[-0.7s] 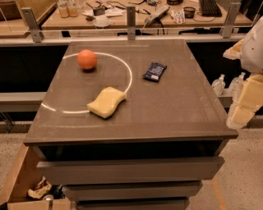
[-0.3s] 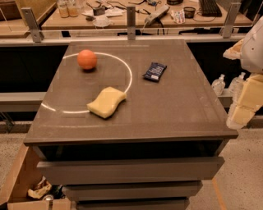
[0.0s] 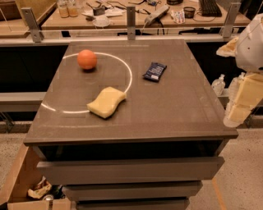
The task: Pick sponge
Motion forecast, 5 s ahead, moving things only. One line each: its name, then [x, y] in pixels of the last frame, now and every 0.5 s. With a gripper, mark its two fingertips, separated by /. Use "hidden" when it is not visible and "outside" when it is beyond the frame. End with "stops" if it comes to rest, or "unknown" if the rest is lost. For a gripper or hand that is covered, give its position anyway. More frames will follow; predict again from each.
yellow sponge: [107, 102] [107, 102] [107, 102] [107, 102] [107, 102] [107, 102] [107, 102] [107, 102] [104, 101] [104, 98] [109, 90]
robot gripper: [217, 53]/[228, 125] [181, 50]/[207, 117] [145, 55]/[181, 115] [140, 50]/[181, 110] [117, 51]/[165, 107] [93, 60]/[144, 109] [82, 79]/[132, 119] [78, 93]/[123, 123] [81, 103]/[110, 121] [85, 103]/[105, 117] [90, 94]/[108, 108]

